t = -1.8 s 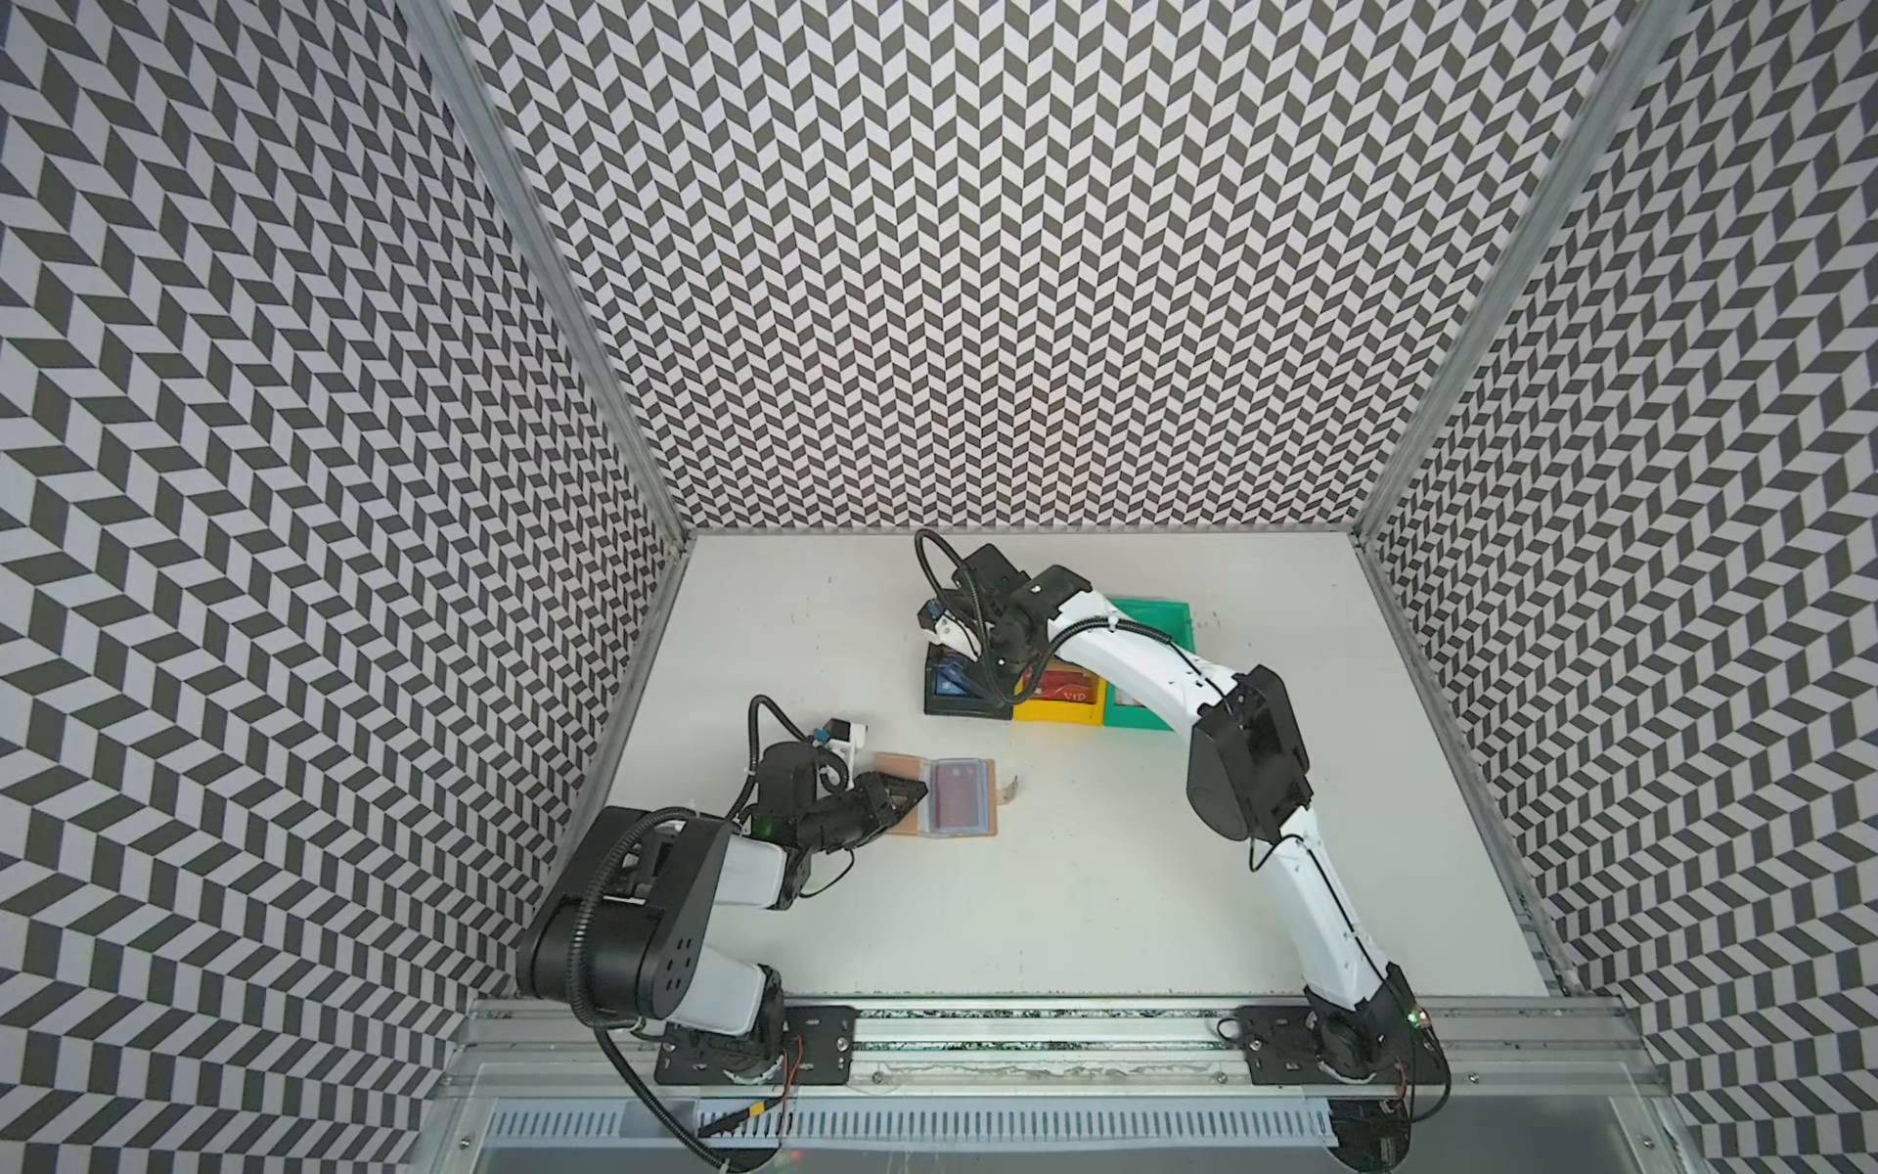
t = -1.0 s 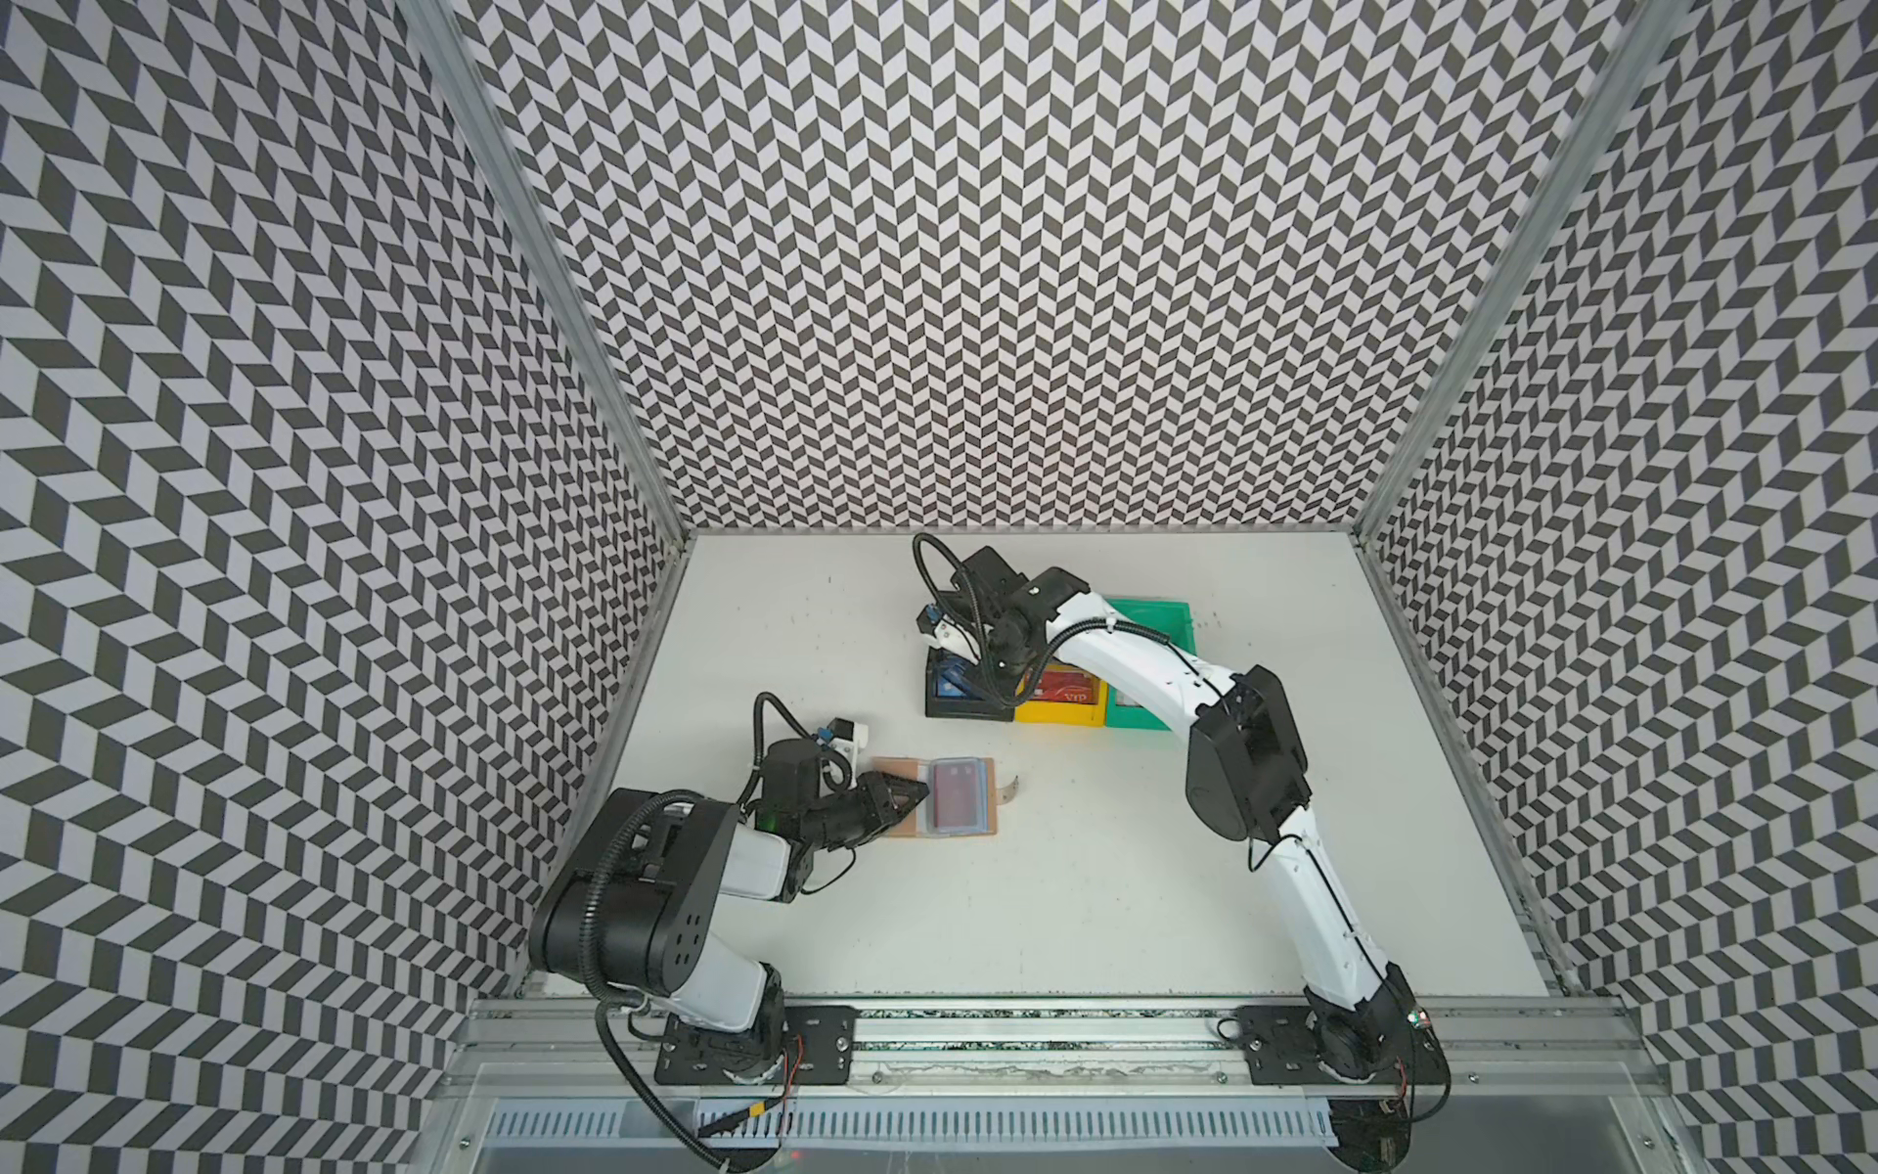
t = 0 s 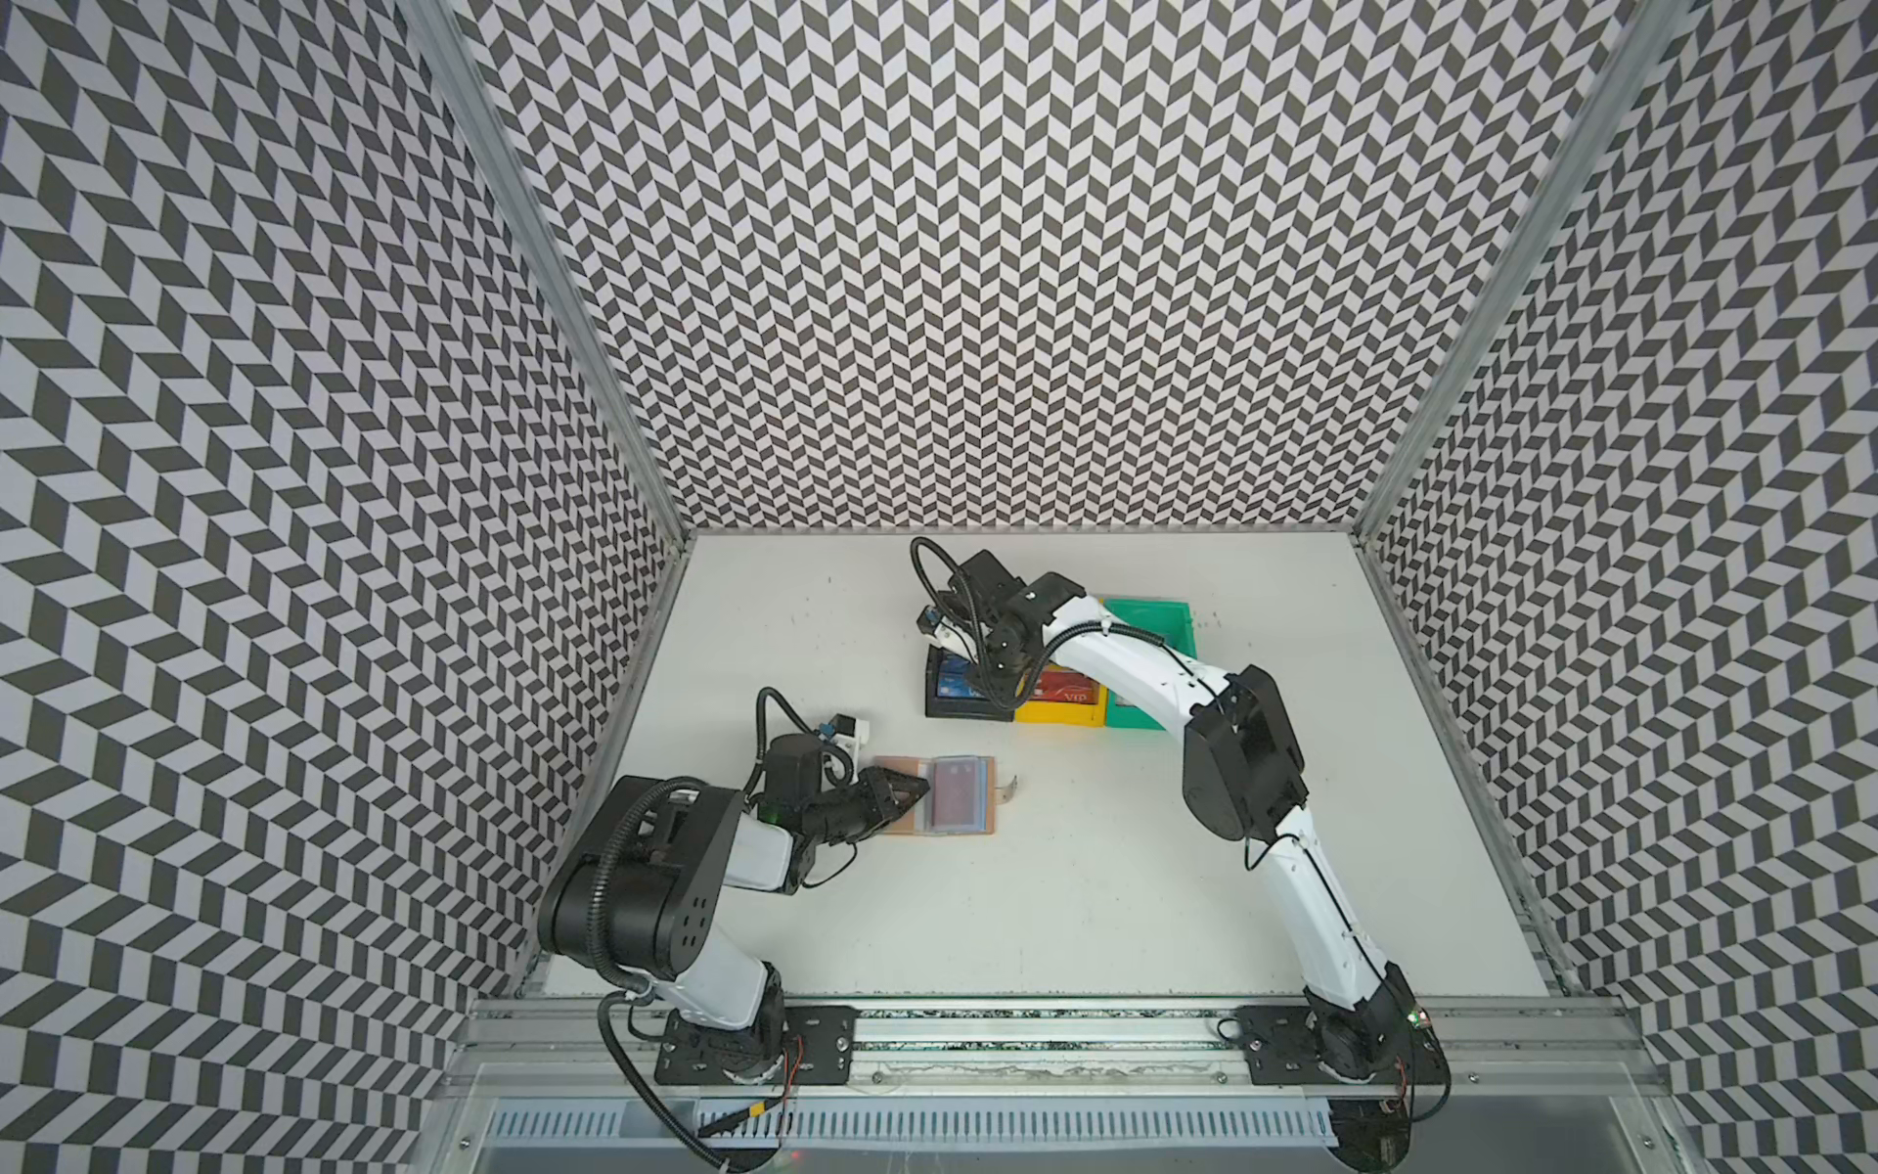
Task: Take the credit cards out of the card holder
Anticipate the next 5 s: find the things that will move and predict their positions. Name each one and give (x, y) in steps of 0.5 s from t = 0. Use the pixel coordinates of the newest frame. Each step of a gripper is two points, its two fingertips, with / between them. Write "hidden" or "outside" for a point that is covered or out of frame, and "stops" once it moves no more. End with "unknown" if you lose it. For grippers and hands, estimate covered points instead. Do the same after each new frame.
robot's left gripper: (920, 791)/(928, 785) (920, 779)/(928, 774) (913, 784)/(921, 780) (898, 814)/(907, 809) (895, 817)/(905, 812) (896, 817)/(905, 812) (893, 815)/(905, 809) (875, 777)/(890, 770) (901, 780)/(912, 772) (908, 792)/(917, 783) (914, 797)/(922, 791)
robot's right gripper: (983, 683)/(991, 668) (980, 668)/(990, 652) (974, 701)/(984, 688) (975, 775)/(980, 771) (975, 794)/(977, 792) stops

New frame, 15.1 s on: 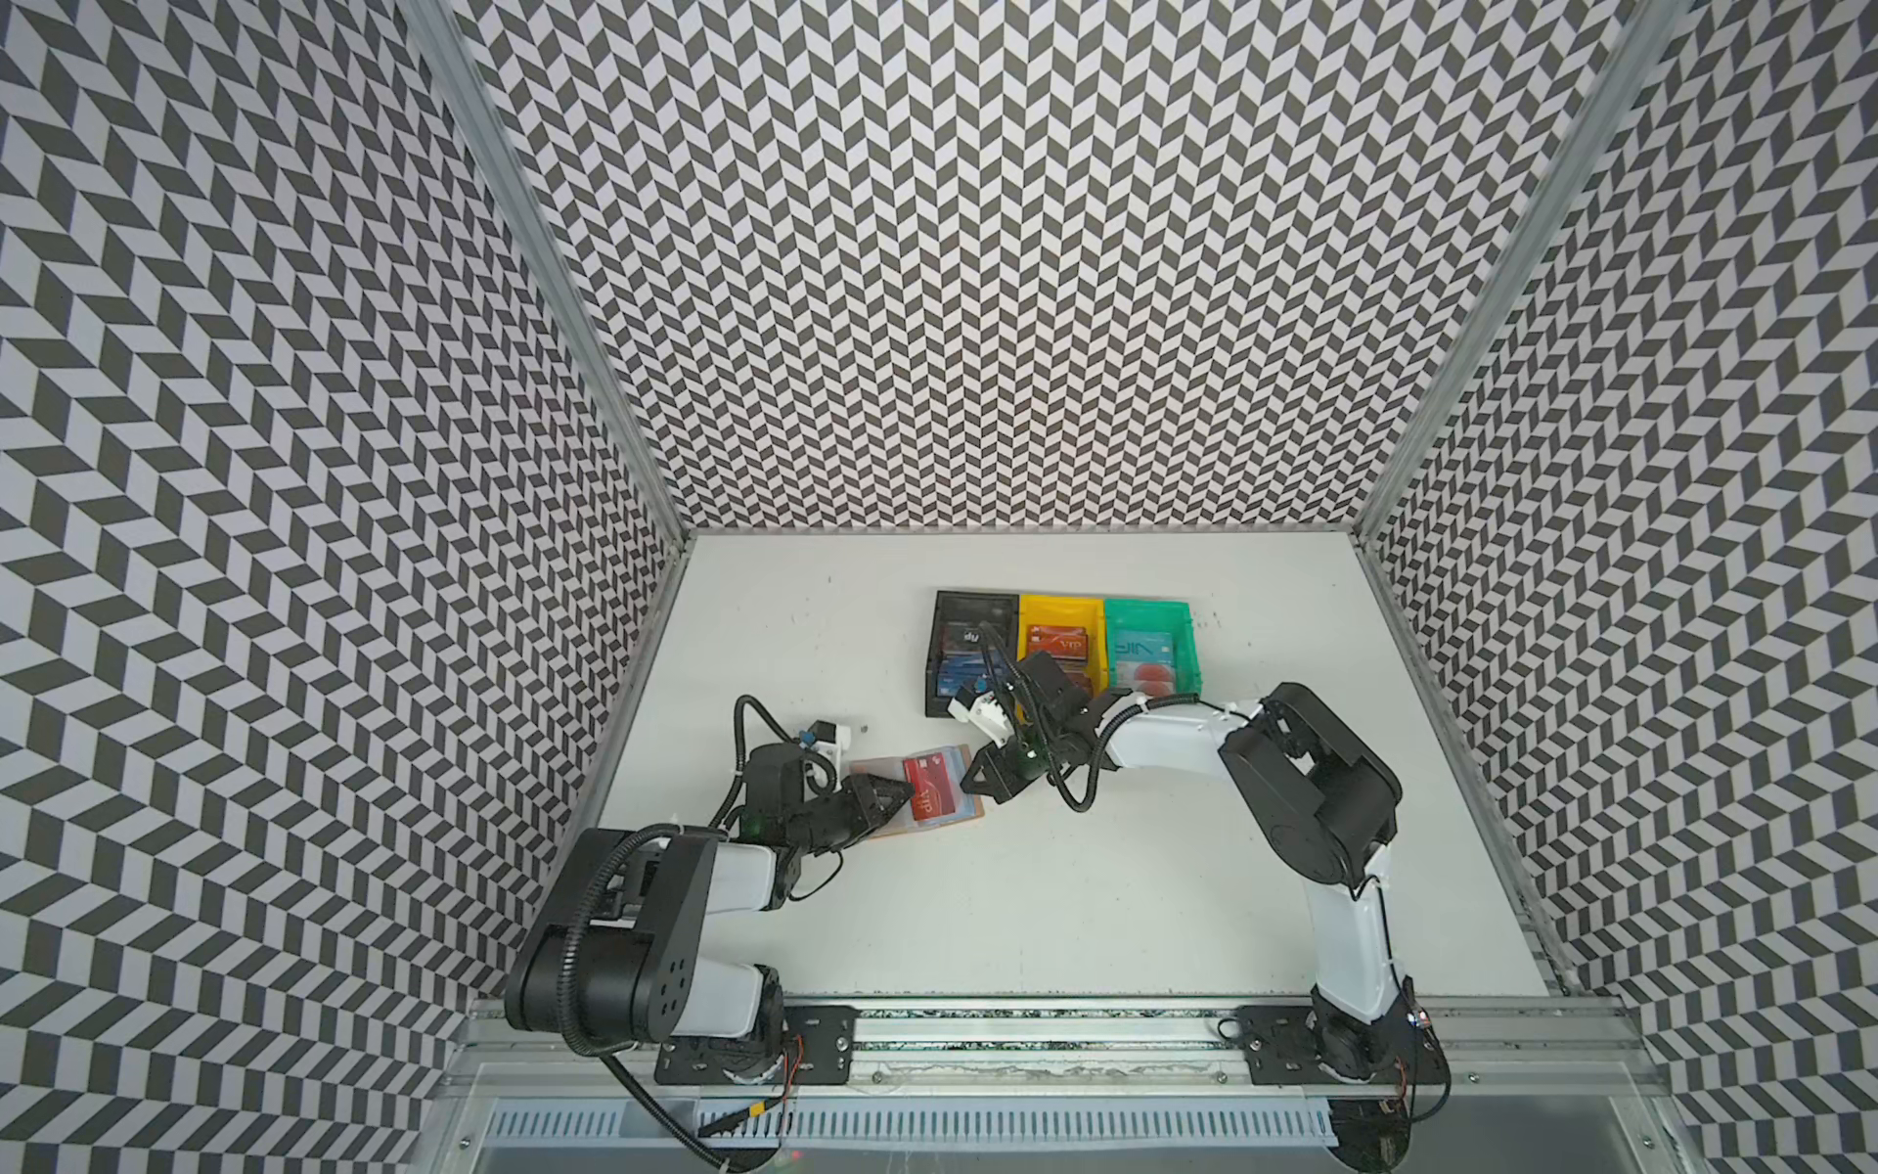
red credit card: (927, 787) (927, 787) (927, 787) (932, 784) (933, 784) (919, 784) (902, 782) (889, 778) (901, 762) (931, 739) (953, 734)
robot's left gripper: (903, 795)/(912, 789) (907, 798)/(916, 791) (912, 797)/(916, 794) (916, 790)/(917, 790) (916, 789)/(916, 789) (901, 790)/(901, 790) (882, 788)/(882, 788) (870, 784)/(870, 784) (882, 760)/(882, 760) (918, 744)/(918, 744) (930, 733)/(930, 733)
robot's right gripper: (967, 786)/(969, 784) (967, 785)/(969, 784) (967, 786)/(969, 784) (968, 785)/(970, 783) (968, 785)/(970, 783) (970, 785)/(972, 784) (970, 786)/(972, 784) (974, 786)/(976, 785) (990, 785)/(993, 783) (985, 724)/(997, 715) (982, 737)/(991, 729)

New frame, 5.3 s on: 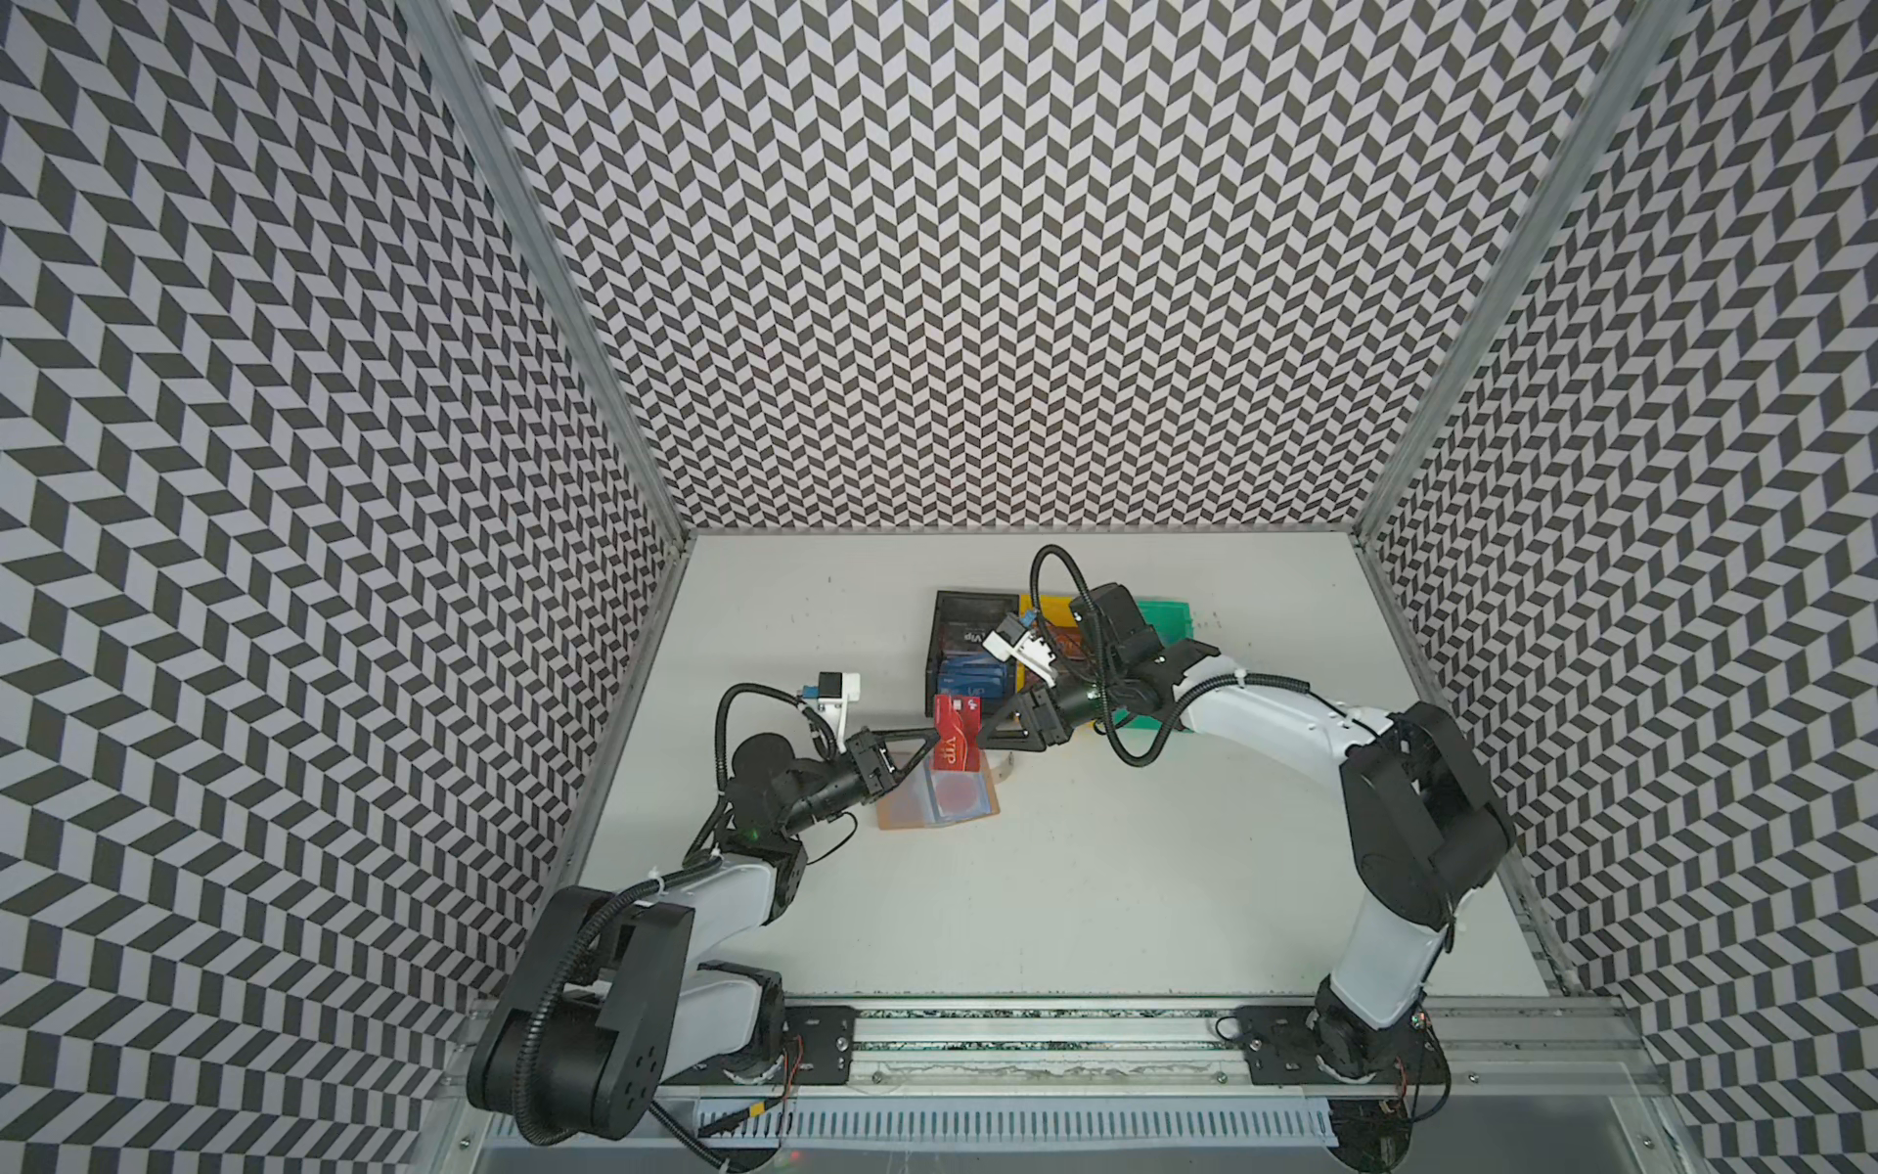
red credit card: (957, 734) (959, 731) (965, 731) (995, 663) (1056, 646) (1056, 665) (1056, 684) (1056, 685) (1056, 687) (1056, 687) hidden
robot's left gripper: (937, 735)/(937, 735) (940, 734)/(940, 733) (946, 738)/(947, 738) (938, 747)/(947, 742) (928, 756)/(938, 749) (924, 767)/(935, 760) (925, 780)/(936, 772) (924, 779)/(935, 772) (924, 779)/(934, 772) (922, 781)/(932, 775) (905, 772)/(917, 765)
robot's right gripper: (976, 743)/(983, 735) (972, 740)/(977, 734) (972, 739)/(972, 738) (1006, 671)/(1007, 670) (1075, 635)/(1076, 633) (1081, 663)/(1082, 661) (1076, 690)/(1076, 688) (1072, 699)/(1072, 696) (1069, 694)/(1071, 681) (1065, 663)/(1071, 646) (1013, 701)/(1020, 688)

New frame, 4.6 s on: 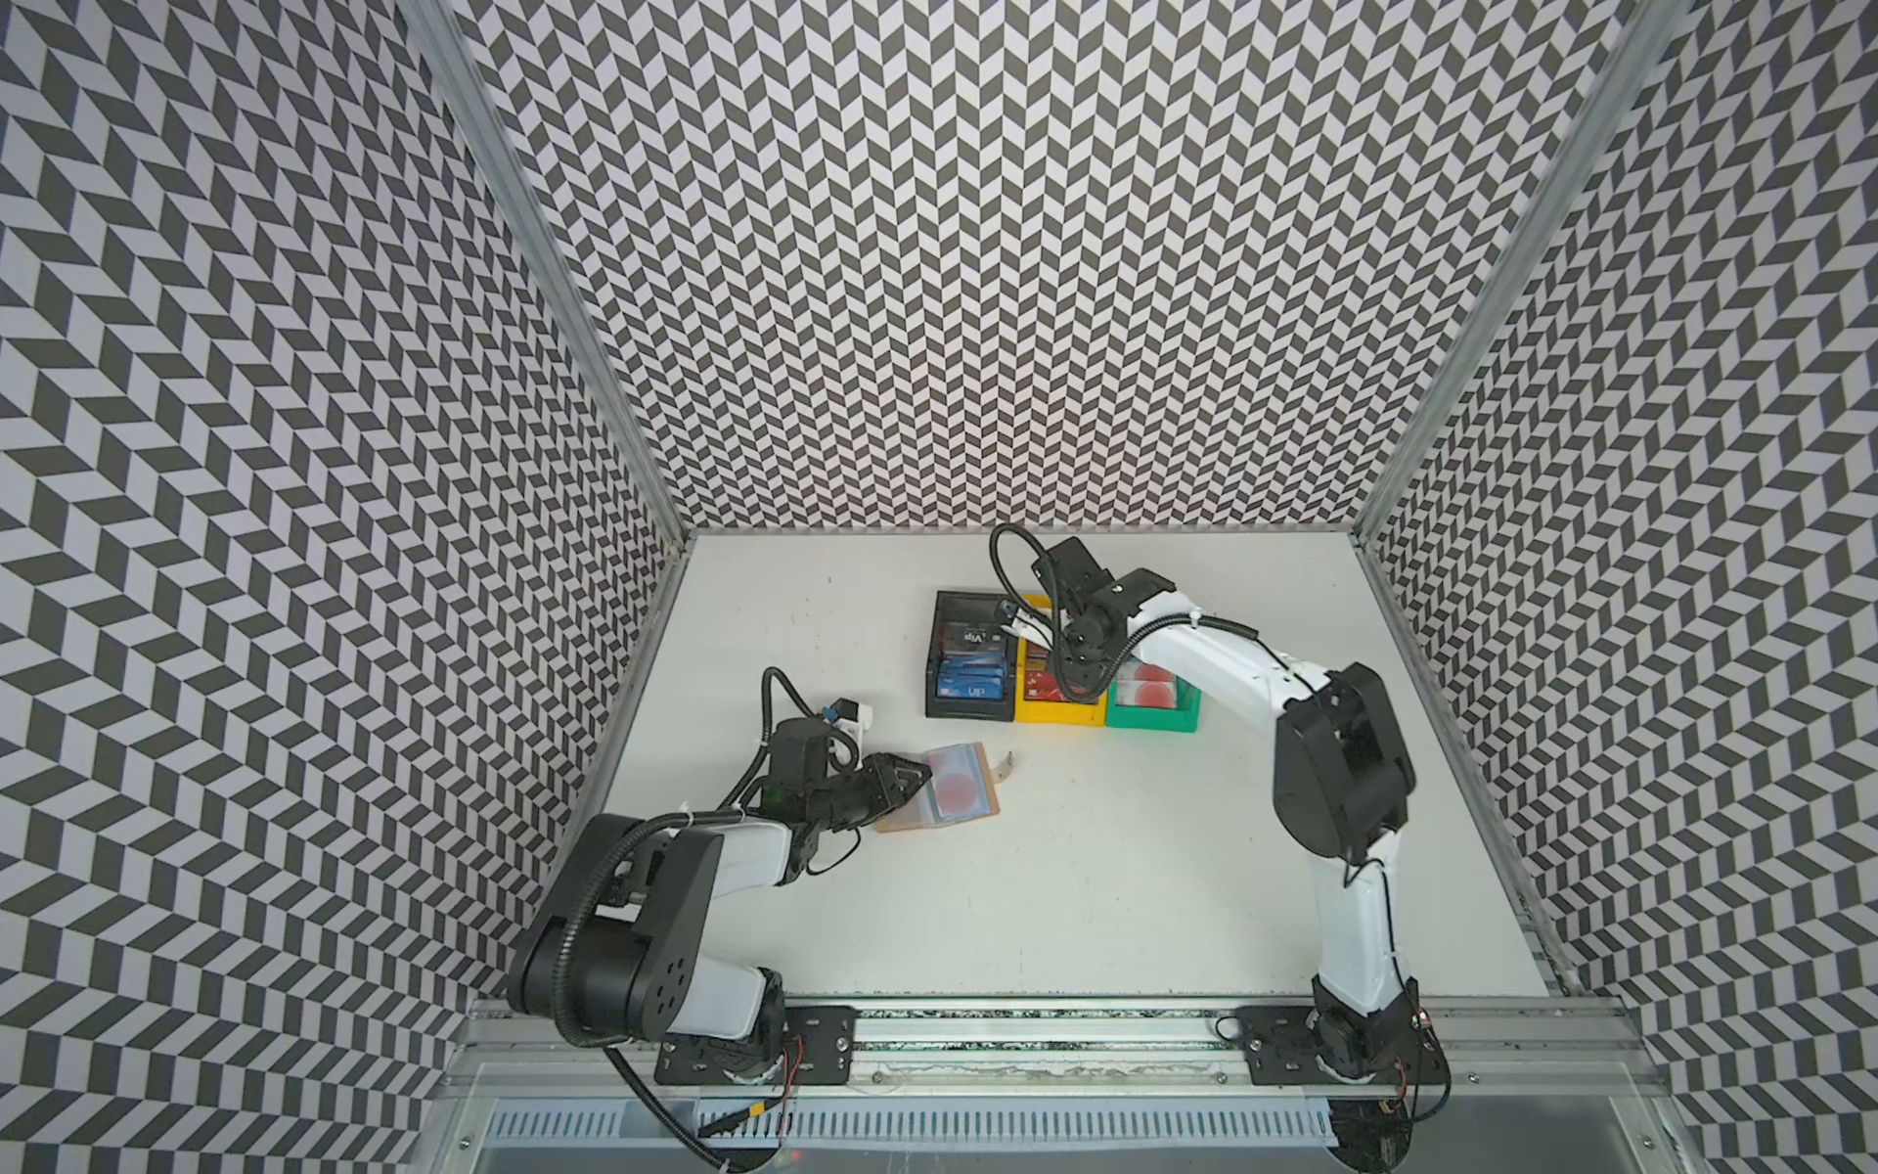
robot's left gripper: (920, 778)/(931, 772) (903, 781)/(915, 775) (897, 803)/(909, 796) (898, 800)/(910, 794) (901, 799)/(911, 793) (895, 802)/(908, 795) (871, 776)/(885, 768) (904, 790)/(913, 784) stops
robot's right gripper: (1064, 664)/(1070, 647) (1005, 722)/(1013, 710) (985, 765)/(987, 764) (978, 788)/(979, 786) (968, 784)/(970, 783) stops

